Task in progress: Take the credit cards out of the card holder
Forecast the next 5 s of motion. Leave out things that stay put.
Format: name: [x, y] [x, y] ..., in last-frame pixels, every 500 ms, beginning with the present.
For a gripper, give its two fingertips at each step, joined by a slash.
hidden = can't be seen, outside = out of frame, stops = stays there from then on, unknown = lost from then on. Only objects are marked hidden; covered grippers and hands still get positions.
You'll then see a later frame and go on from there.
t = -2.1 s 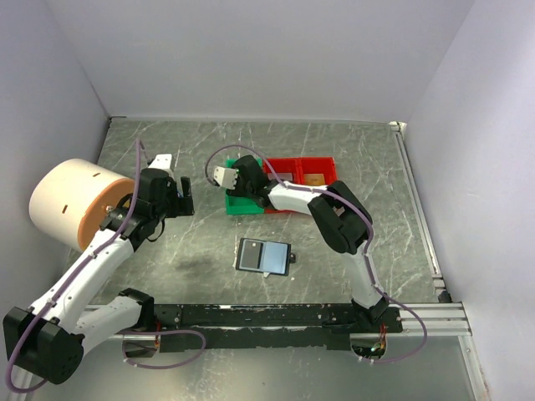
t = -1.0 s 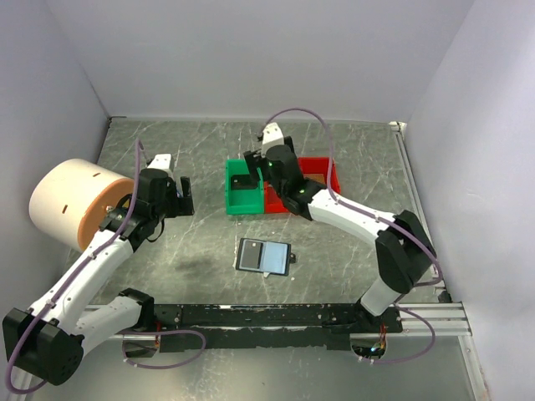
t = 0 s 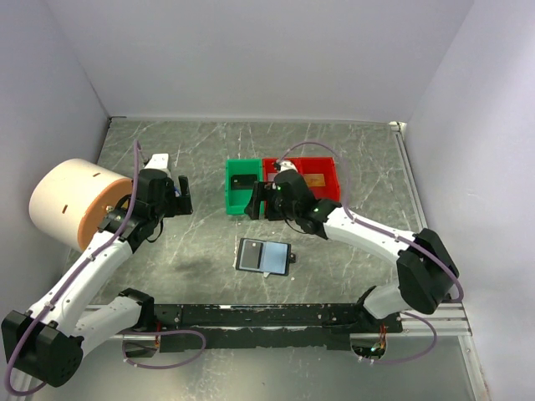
black card holder: [263, 256] [263, 256] [263, 256] [264, 256] [265, 256] [270, 256] [272, 256] stops
black credit card: [251, 255] [251, 255] [251, 255] [251, 255] [252, 254] [257, 252] [259, 252] stops
robot's left gripper: [160, 201]/[188, 199] [157, 201]/[186, 198] [158, 201]/[186, 199] [178, 205]/[201, 205] [228, 235]/[242, 237] [244, 252]/[253, 253] [245, 252]/[252, 253] [251, 247]/[258, 248] [254, 253]/[258, 254] stops
robot's right gripper: [245, 211]/[267, 210] [249, 230]/[266, 231] [248, 250]/[260, 251] [253, 253]/[262, 255] [257, 252]/[264, 254] [261, 250]/[268, 253] [263, 251]/[270, 253] [264, 250]/[271, 253] [266, 249]/[273, 252] [268, 249]/[273, 251] [271, 251]/[272, 251]

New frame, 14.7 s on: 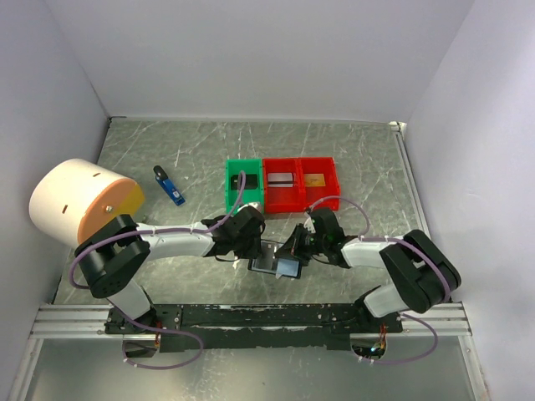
black credit card: [268, 256] [273, 256] [273, 256] [275, 256] [276, 256] stops

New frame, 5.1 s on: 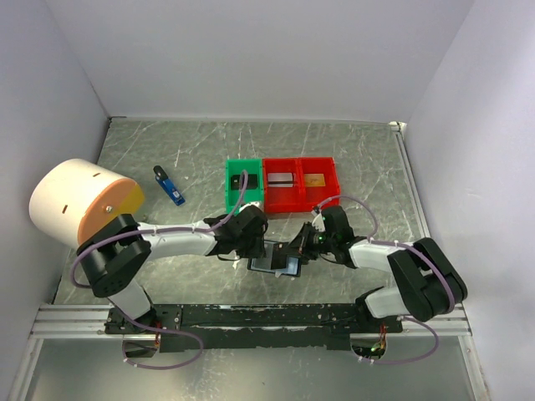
black credit card: [279, 256] [280, 257] [280, 257] [280, 257] [282, 255] [282, 251] [282, 237] [283, 226] [262, 200] hidden hidden
robot's left gripper: [259, 255]/[265, 255] [260, 251]/[269, 251] [268, 257]/[271, 257] [268, 257]/[271, 257] [264, 256]/[267, 256] [255, 247]/[262, 247] [228, 223]/[246, 222] [188, 216]/[212, 213] [173, 210]/[198, 206] [160, 203]/[187, 198] [159, 203]/[186, 198]
robot's right gripper: [282, 252]/[283, 253] [283, 253]/[283, 253] [281, 252]/[283, 254] [281, 254]/[282, 256] [283, 252]/[283, 253] [283, 247]/[284, 247] [283, 234]/[284, 234] [287, 227]/[288, 227] [262, 197]/[263, 196] [242, 176]/[242, 174] [242, 178]/[243, 176]

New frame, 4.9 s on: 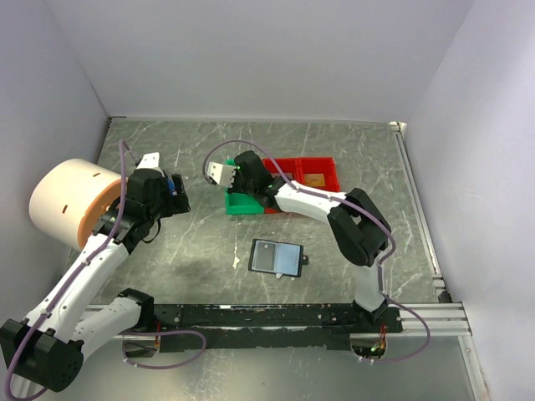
robot's left gripper: [159, 203]/[186, 198] [156, 202]/[184, 197] [149, 200]/[177, 193] [148, 200]/[176, 193] [149, 201]/[177, 194] [148, 202]/[175, 194] [140, 206]/[168, 195] [160, 207]/[185, 198] [160, 204]/[185, 196] [161, 205]/[186, 197] [170, 207]/[194, 201]
robot's right gripper: [242, 177]/[242, 176] [241, 178]/[241, 177] [243, 182]/[243, 178] [243, 187]/[245, 172] [240, 175]/[248, 158] [256, 186]/[277, 183] [269, 218]/[289, 218] [264, 229]/[281, 231] [255, 245]/[275, 246] [255, 250]/[273, 250] [255, 250]/[271, 251]

